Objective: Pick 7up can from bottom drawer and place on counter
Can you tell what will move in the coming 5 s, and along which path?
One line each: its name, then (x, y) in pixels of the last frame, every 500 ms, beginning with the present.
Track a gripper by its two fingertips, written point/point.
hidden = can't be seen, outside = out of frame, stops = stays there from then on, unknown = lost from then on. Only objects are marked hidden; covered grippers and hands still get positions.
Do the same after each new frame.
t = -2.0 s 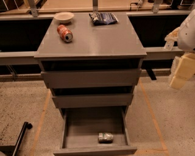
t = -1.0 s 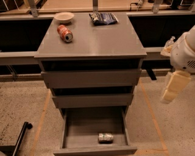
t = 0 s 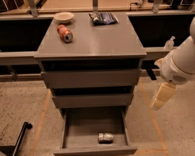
robot gripper: (154, 108)/(155, 63) (143, 113)/(146, 73) (132, 118)/(137, 83) (125, 121)/(131, 90) (119, 122)/(126, 94) (113, 124)/(119, 99) (109, 127)/(115, 105) (110, 128)/(116, 106) (109, 130)/(114, 109) (107, 131)/(112, 111) (106, 132)/(112, 113)

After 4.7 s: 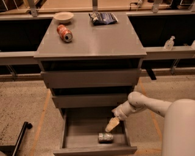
silver and green 7up can: (106, 137) (106, 137) (106, 137) (106, 137) (106, 137) (106, 137) (106, 137) (107, 135) (107, 133) (105, 133) (102, 129)
robot gripper: (108, 131)/(112, 111) (105, 133)/(111, 115) (105, 135)/(111, 117) (105, 136)/(110, 120) (104, 137)/(109, 121) (103, 138)/(109, 122) (102, 140)/(108, 123) (102, 140)/(108, 126) (103, 138)/(107, 128) (102, 136)/(106, 128) (99, 134)/(104, 124)

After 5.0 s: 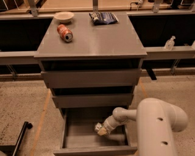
silver and green 7up can: (102, 129) (101, 127) (103, 120) (106, 112) (108, 93) (109, 77) (109, 72) (107, 60) (103, 35) (99, 11) (99, 7)
robot gripper: (99, 134)/(104, 124) (99, 131)/(103, 121) (101, 126)/(105, 114) (104, 118)/(108, 105) (106, 100)/(110, 86) (107, 85)/(111, 70) (107, 81)/(110, 65) (105, 69)/(109, 53) (102, 46)/(106, 30) (99, 23)/(103, 7) (98, 20)/(102, 0)

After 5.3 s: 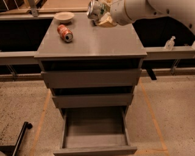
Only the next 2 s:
silver and green 7up can: (99, 11) (100, 18) (101, 24) (102, 30) (103, 36)
robot gripper: (98, 24)/(102, 1) (99, 29)/(102, 8) (100, 36)/(104, 11) (101, 44)/(106, 12) (103, 51)/(108, 12)

